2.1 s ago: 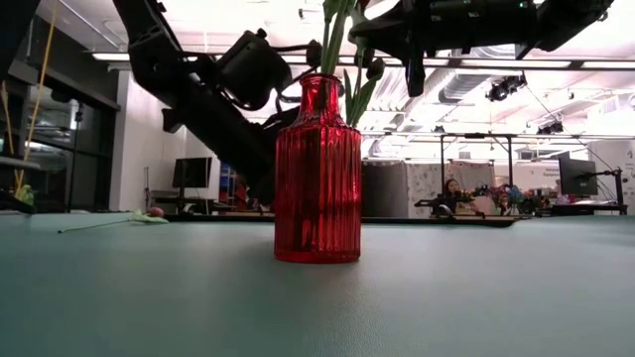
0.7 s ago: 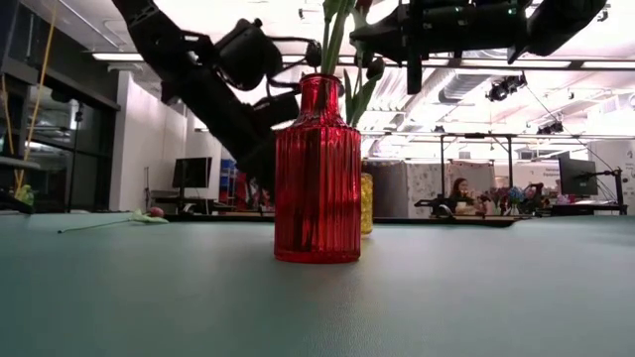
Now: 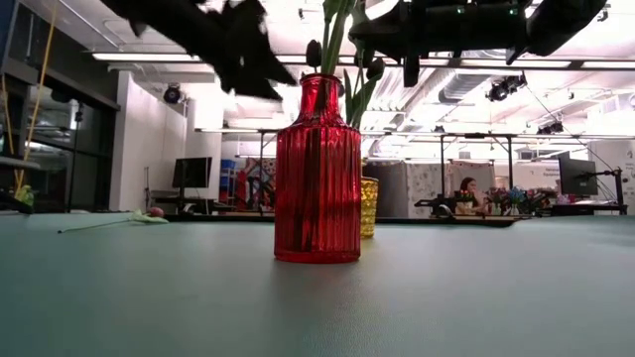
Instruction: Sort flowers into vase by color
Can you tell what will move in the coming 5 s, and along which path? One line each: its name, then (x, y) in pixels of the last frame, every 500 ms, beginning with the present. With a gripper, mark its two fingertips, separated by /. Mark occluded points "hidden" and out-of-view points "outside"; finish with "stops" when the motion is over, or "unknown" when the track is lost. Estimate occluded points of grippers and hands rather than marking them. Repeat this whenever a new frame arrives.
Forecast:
red tulip: (127, 219) (127, 219) (127, 219) (127, 219) (127, 219) (135, 219) (156, 197) (188, 129) (208, 79) hidden (334, 36)
robot's left gripper: (284, 99)/(296, 85) (256, 37)/(265, 3) (237, 59)/(245, 25) (151, 151)/(180, 147) (124, 197)/(164, 204) (123, 215)/(164, 218) (158, 215)/(159, 215) (193, 141)/(193, 141) outside outside (337, 12)/(337, 12)
robot's right gripper: (350, 35)/(350, 35) (345, 54)/(352, 68) (354, 44)/(364, 67) (445, 87)/(452, 103) (457, 98)/(468, 117) (468, 93)/(475, 114) (468, 85)/(476, 108) (434, 45)/(446, 76) (418, 28)/(433, 59) (417, 28)/(433, 57) (415, 23)/(431, 53)

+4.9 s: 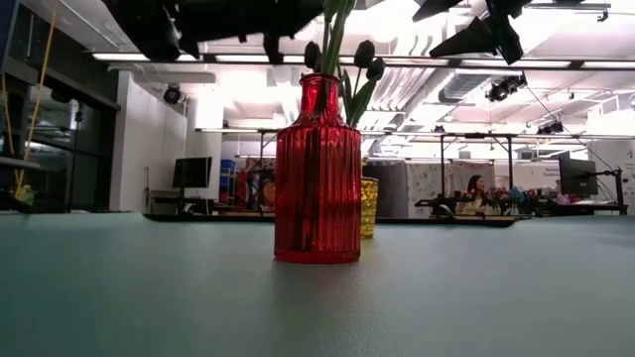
red tulip: (333, 32) (334, 52) (337, 58) (335, 59) (321, 60) (312, 57) (318, 56) (325, 58) (332, 62) (339, 65) (324, 67)
robot's left gripper: (332, 1)/(332, 1) (345, 33)/(345, 33) (348, 43)/(349, 43) (347, 62)/(355, 44) (347, 60)/(356, 33) (319, 47)/(329, 27) (334, 32)/(340, 6) (359, 44)/(369, 43) (354, 37)/(366, 40) (363, 32)/(373, 29) (354, 36)/(364, 36)
robot's right gripper: (415, 23)/(431, 53) (414, 21)/(429, 50) (414, 20)/(429, 49) (414, 20)/(429, 49) (418, 11)/(432, 41) (419, 11)/(433, 40) (419, 11)/(433, 39) outside/(410, 15) outside/(408, 14) outside/(384, 17) outside/(364, 11)

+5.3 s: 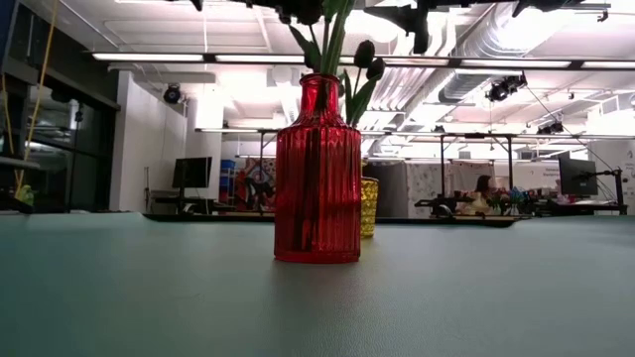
red tulip: (316, 67) (315, 65) (315, 58) (315, 58) (315, 58) (315, 57) (317, 56) stops
robot's left gripper: (345, 5)/outside outside outside outside (244, 100)/(256, 68) (285, 110)/(295, 77) (315, 121)/(324, 89) (333, 114)/(341, 82) (342, 77)/(337, 39) (305, 127)/(313, 96) (328, 148)/(336, 118)
robot's right gripper: outside/(364, 9) outside/(365, 5) outside/(364, 2) outside/(357, 31) outside/(355, 9) stops

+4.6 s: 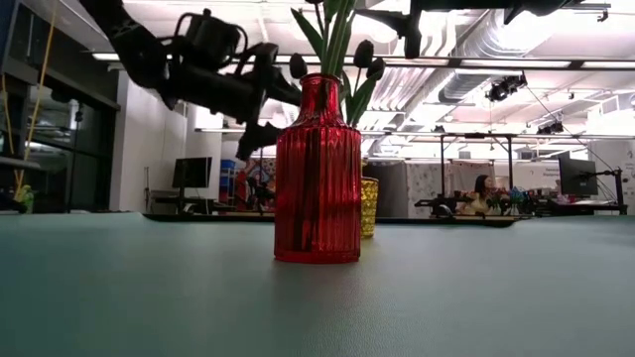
red tulip: (319, 54) (319, 54) (315, 55) (312, 57) (311, 58) (309, 58) (308, 59) (305, 60) stops
robot's left gripper: (306, 137)/(315, 108) (334, 143)/(343, 114) (346, 104)/(347, 69) (340, 79)/(337, 41) (335, 69)/(332, 32) (321, 32)/outside outside outside (17, 118)/(50, 98) outside outside
robot's right gripper: outside/(355, 11) outside/(356, 14) outside/(356, 13) outside/(355, 12) outside/(355, 12) outside/(355, 12) outside/(355, 11) outside/(355, 10) outside/(358, 39) (356, 13)/(361, 51) (358, 23)/(364, 60)

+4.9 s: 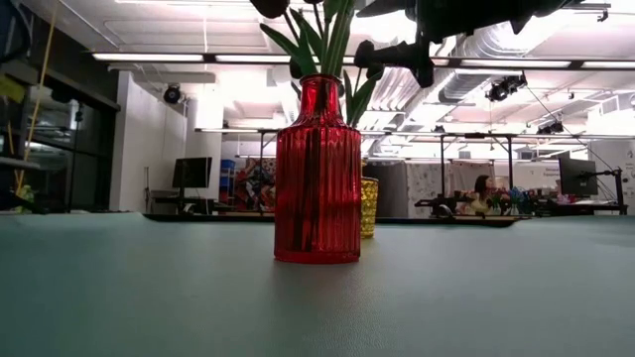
red tulip: hidden hidden (115, 89) (179, 40) (269, 21) (306, 37) (314, 48) (315, 52) (316, 55) (318, 58) (320, 60)
robot's left gripper: outside outside outside (167, 47)/(167, 47) (264, 15)/(264, 15) (317, 31)/(317, 31) (317, 26)/(317, 26) (317, 35)/(317, 35) (321, 43)/(321, 43) (327, 46)/(328, 42) (324, 73)/(329, 49)
robot's right gripper: (358, 20)/(363, 57) (359, 26)/(365, 63) (359, 27)/(366, 63) outside/(356, 2) outside outside outside outside outside outside outside

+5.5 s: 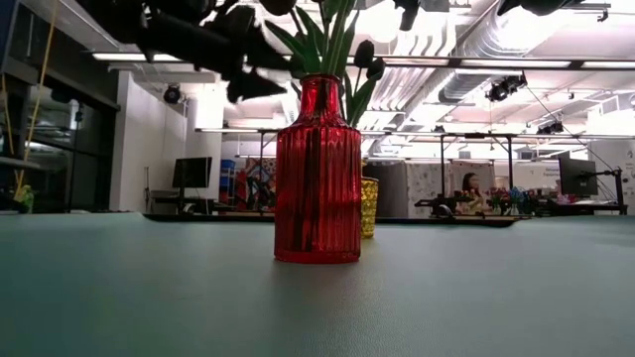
robot's left gripper: (289, 90)/(297, 69) (263, 54)/(268, 32) (231, 67)/(231, 66) (193, 60)/(193, 60) (193, 83)/(193, 83) (187, 82)/(187, 82) (160, 38)/(160, 38) (160, 38)/(160, 38) (162, 44)/(162, 44) (167, 82)/(167, 82) (167, 87)/(167, 87)
robot's right gripper: outside outside (459, 3)/(459, 6) (468, 35)/(468, 35) (480, 64)/(480, 64) (500, 161)/(500, 161) (503, 110)/(503, 110) (507, 79)/(507, 79) (507, 86)/(507, 86) stops

